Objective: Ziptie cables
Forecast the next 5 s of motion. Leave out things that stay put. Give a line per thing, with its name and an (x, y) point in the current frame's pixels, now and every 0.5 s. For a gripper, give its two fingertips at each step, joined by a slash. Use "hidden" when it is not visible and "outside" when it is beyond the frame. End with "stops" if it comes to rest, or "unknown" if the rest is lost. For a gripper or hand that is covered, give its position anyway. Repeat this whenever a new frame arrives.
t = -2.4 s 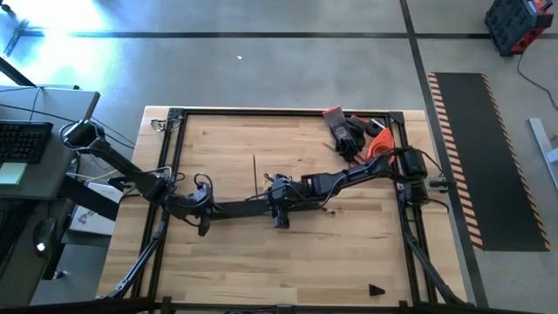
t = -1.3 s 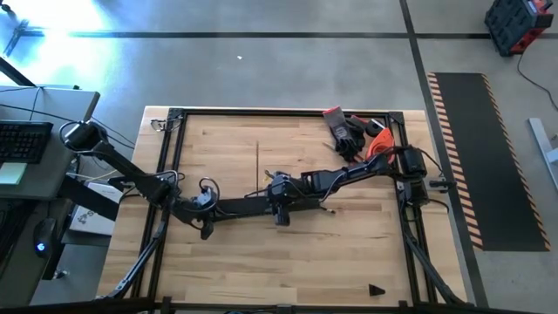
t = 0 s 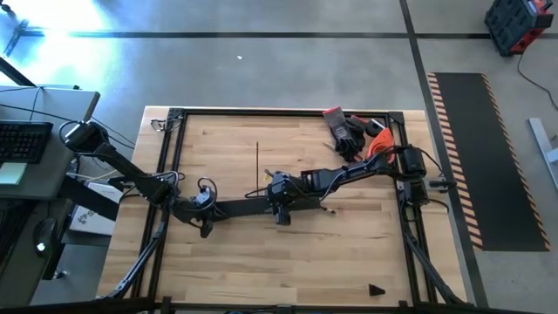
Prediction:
black zip tie: (257, 176) (258, 177) (258, 177) (257, 180) (255, 182) (255, 177) (255, 174) (255, 174) (255, 175) (255, 181) (256, 189)
robot's left gripper: (228, 217)/(228, 217) (236, 218)/(236, 218) (238, 214)/(238, 214) (244, 217)/(244, 217) (249, 213)/(249, 213) (240, 210)/(240, 210) (241, 213)/(241, 213) (240, 215)/(240, 215) (240, 217)/(240, 217) (246, 215)/(246, 215) (247, 210)/(247, 210)

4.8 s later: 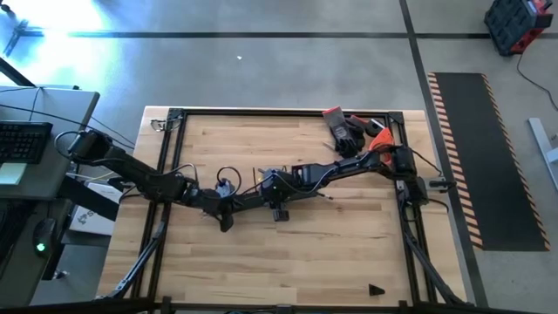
black zip tie: (255, 189) (256, 189) (256, 188) (256, 188) (258, 189) (260, 195) (257, 194) (254, 197) (257, 207) (259, 221) (264, 222)
robot's left gripper: (246, 208)/(246, 208) (243, 208)/(243, 208) (248, 190)/(248, 190) (260, 170)/(260, 170) (277, 187)/(277, 187) (279, 196)/(279, 196) (279, 191)/(279, 191) (270, 185)/(267, 191) (272, 191)/(270, 204) (272, 190)/(273, 204) (276, 196)/(277, 209)
robot's right gripper: (266, 204)/(265, 200) (270, 205)/(269, 201) (288, 198)/(288, 193) (289, 201)/(285, 187) (292, 199)/(288, 186) (291, 200)/(287, 189) stops

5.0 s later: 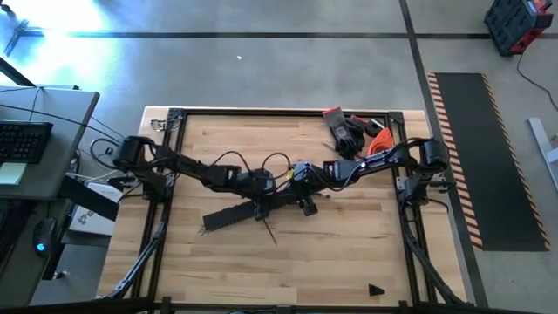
black zip tie: (264, 222) (264, 225) (254, 217) (255, 214) (258, 225) (262, 224) (261, 224) (261, 225) (261, 225) (259, 226) (255, 225)
robot's left gripper: (276, 196)/(277, 209) (275, 198)/(276, 212) (271, 201)/(269, 216) (267, 193)/(268, 212) (267, 192)/(270, 211) (265, 194)/(268, 208) (265, 196)/(268, 206) (266, 198)/(267, 209) stops

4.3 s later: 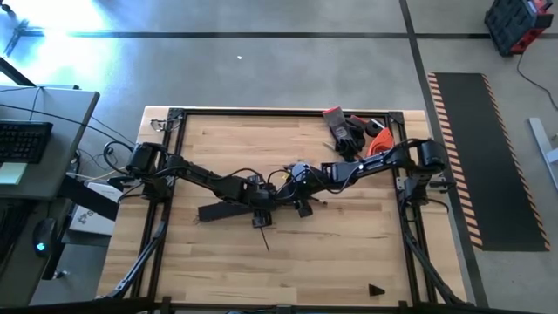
black sleeved cable bundle: (255, 204) (253, 205) (252, 206) (251, 208) (257, 206) (263, 205) (266, 204) (266, 203) (266, 202) (265, 198) (268, 192)
black zip tie: (261, 226) (256, 226) (252, 225) (248, 225) (256, 225) (264, 224) (269, 224) (267, 225) (264, 220) (261, 197) (263, 189)
robot's left gripper: (266, 199)/(267, 210) (265, 199)/(266, 210) (263, 198)/(263, 211) (262, 200)/(261, 214) (274, 195)/(275, 204) (273, 200)/(273, 202) (278, 198)/(278, 199) (277, 199)/(277, 200) (278, 197)/(278, 198) (258, 194)/(259, 195) (244, 192)/(244, 192)
robot's right gripper: (283, 201)/(280, 189) (283, 204)/(280, 191) (283, 206)/(280, 194) (284, 207)/(281, 195) (284, 206)/(281, 194) (284, 208)/(281, 196) (295, 204)/(293, 191) (295, 215)/(292, 197) (294, 205)/(293, 186) (301, 194)/(303, 188) (302, 192)/(303, 187)

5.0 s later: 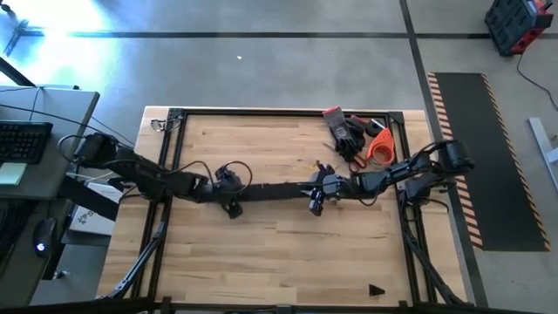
robot's left gripper: (244, 192)/(244, 192) (218, 181)/(218, 181) (212, 188)/(212, 188) (211, 184)/(211, 184) (226, 170)/(227, 170) (229, 165)/(229, 165) (220, 175)/(220, 175) (225, 182)/(225, 182) stops
robot's right gripper: (302, 192)/(303, 187) (326, 184)/(329, 179) (326, 192)/(329, 188) (330, 194)/(333, 190) (342, 183)/(344, 178) (345, 180)/(345, 176) (346, 181)/(346, 177) (346, 181)/(346, 177) (350, 183)/(349, 179) (354, 190)/(352, 185) (353, 191)/(351, 187)

